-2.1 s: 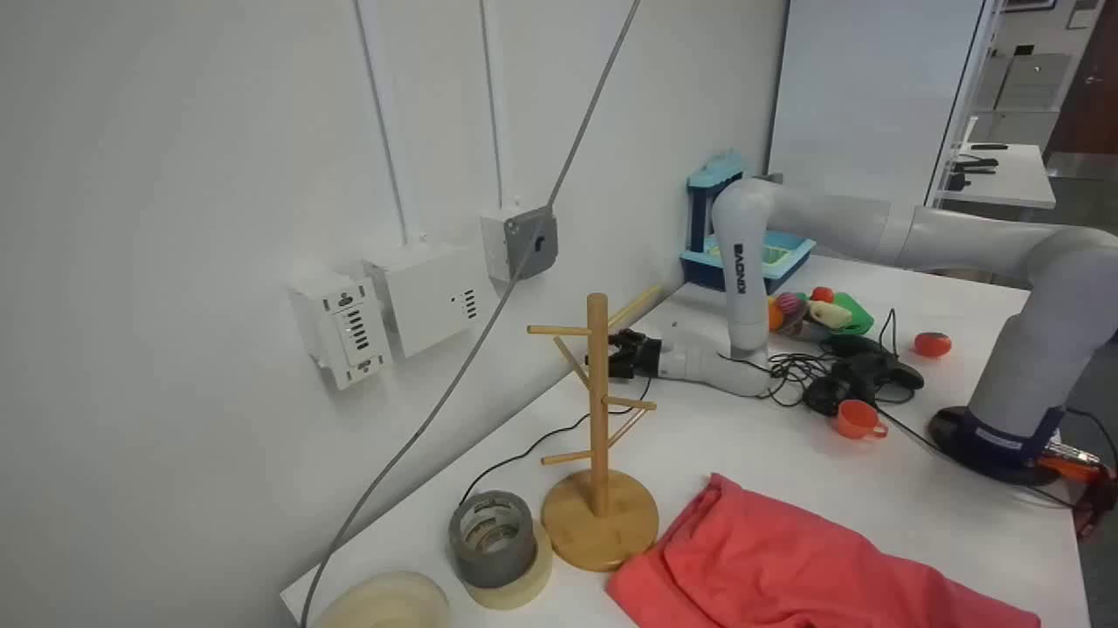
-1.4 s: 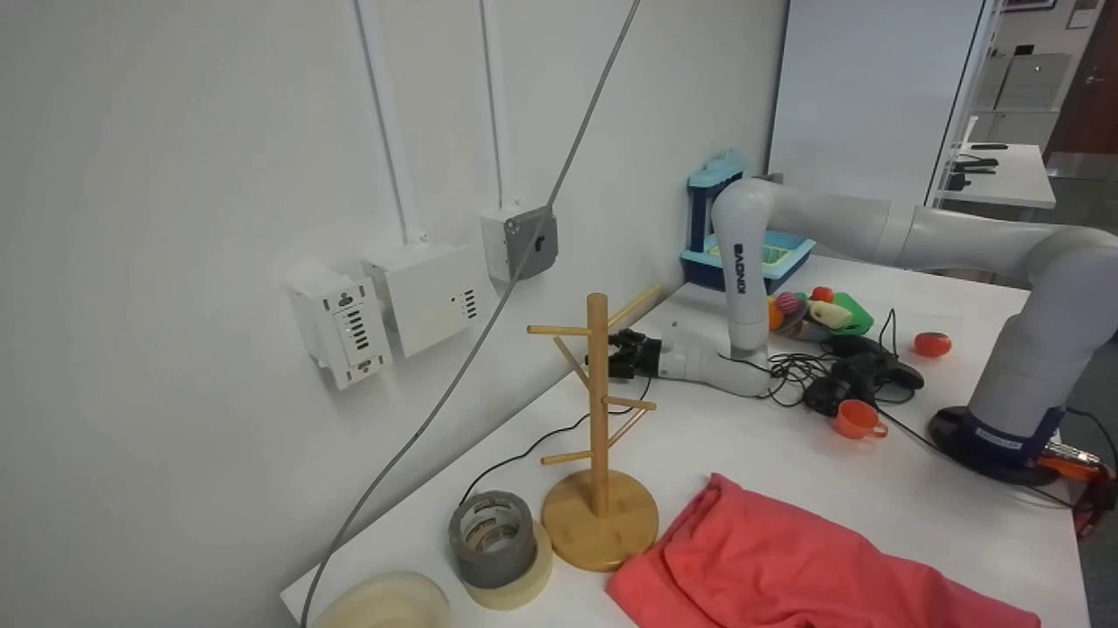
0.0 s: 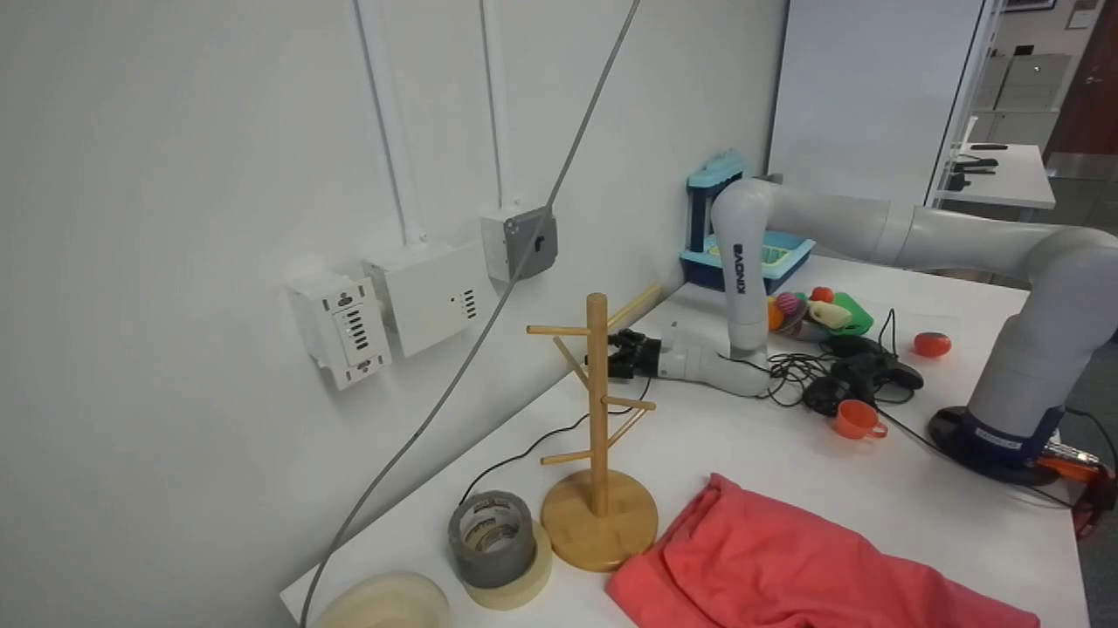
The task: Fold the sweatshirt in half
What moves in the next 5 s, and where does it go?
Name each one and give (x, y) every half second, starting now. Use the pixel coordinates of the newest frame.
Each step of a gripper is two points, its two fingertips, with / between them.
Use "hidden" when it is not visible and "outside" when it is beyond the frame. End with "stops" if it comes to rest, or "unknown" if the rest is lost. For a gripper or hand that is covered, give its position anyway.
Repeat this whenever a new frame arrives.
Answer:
gripper: outside outside outside outside outside outside outside outside outside outside (1041, 577)/(987, 615)

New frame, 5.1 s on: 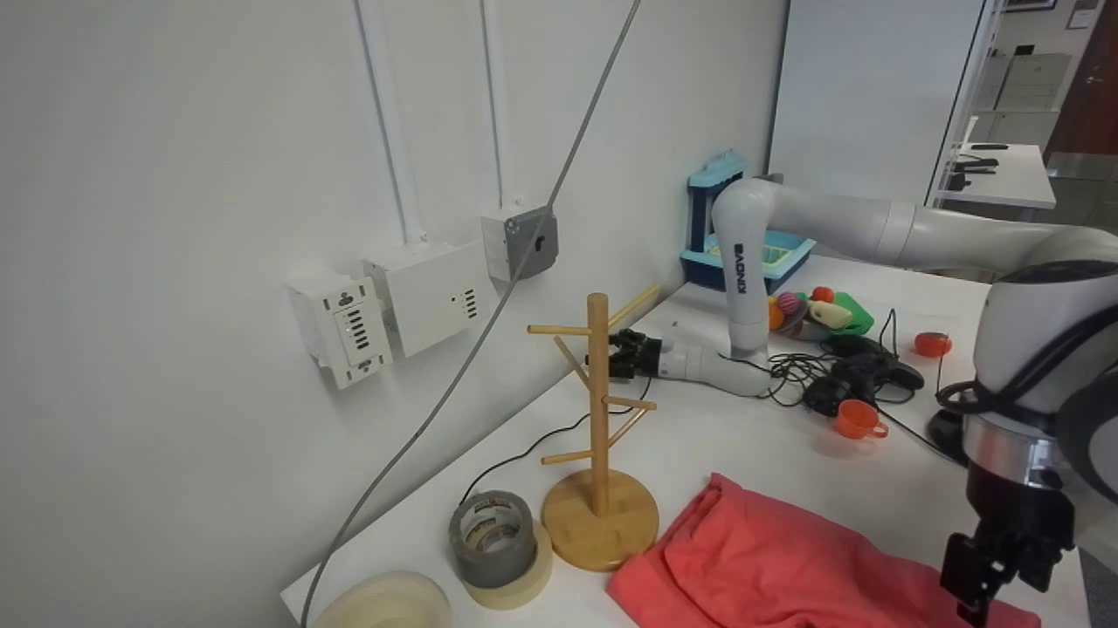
red sweatshirt: (795, 576) (795, 576) (795, 576) (814, 572) (834, 568) (836, 564) (825, 559) (801, 560) (773, 560) (760, 557) (755, 555)
gripper: (1031, 583)/(975, 619) (1023, 612)/outside outside outside (988, 577)/(981, 580) (973, 519)/(967, 524) (915, 489)/(908, 493) (860, 487)/(851, 488) (797, 483)/(788, 481) (757, 465)/(749, 461) (793, 474)/(753, 456)

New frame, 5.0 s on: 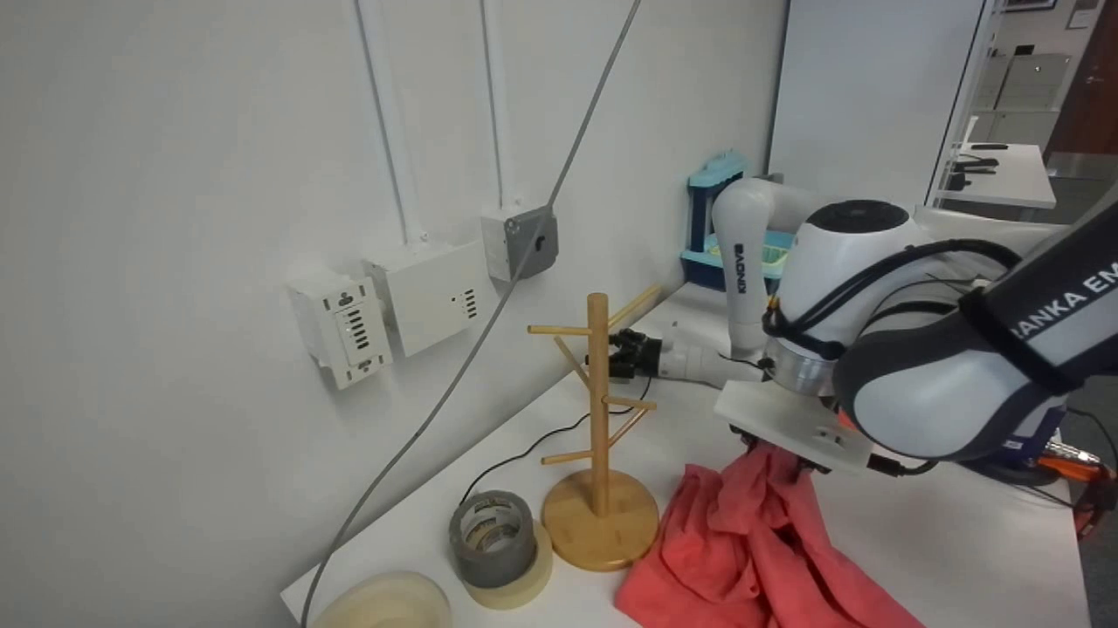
red sweatshirt: (755, 555) (755, 553) (755, 553) (755, 553) (755, 553) (755, 553) (758, 554) (778, 560) (793, 564) (776, 562) (758, 559)
gripper: (793, 474)/(753, 456) (810, 455)/(736, 434) (891, 484)/(803, 481) (978, 561)/(901, 589) (993, 620)/outside outside outside outside outside (876, 551)/(875, 554) (770, 490)/(769, 492)

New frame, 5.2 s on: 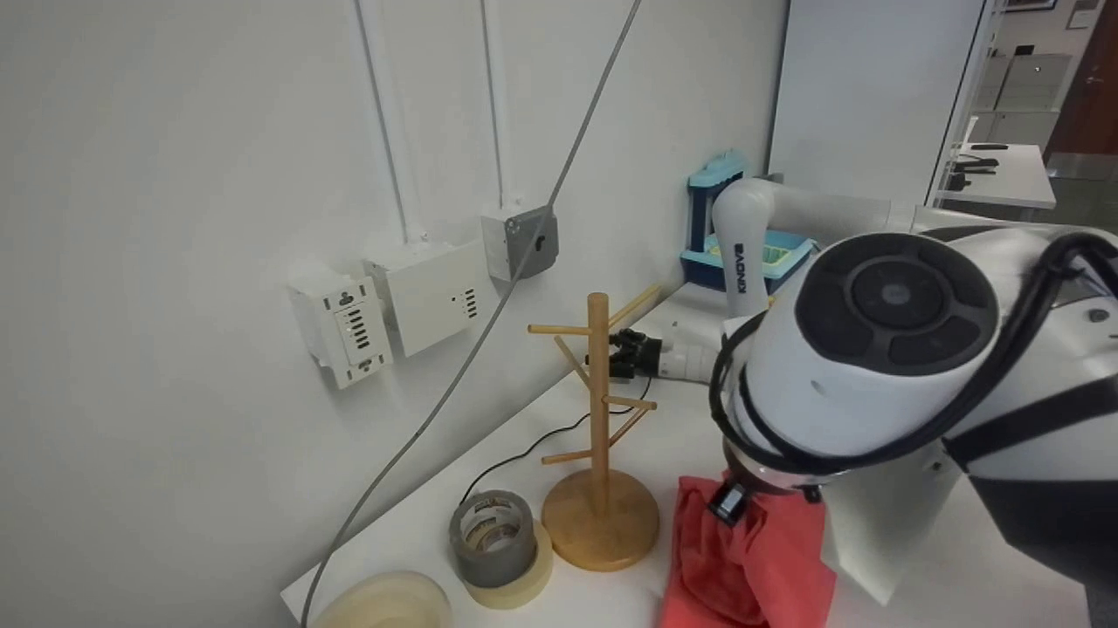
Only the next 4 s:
gripper: (741, 481)/(740, 483) (717, 517)/(715, 519) (742, 531)/(709, 559) (794, 545)/(742, 602) (893, 514)/(851, 590) (989, 511)/(952, 593) (1010, 514)/(975, 597) stops

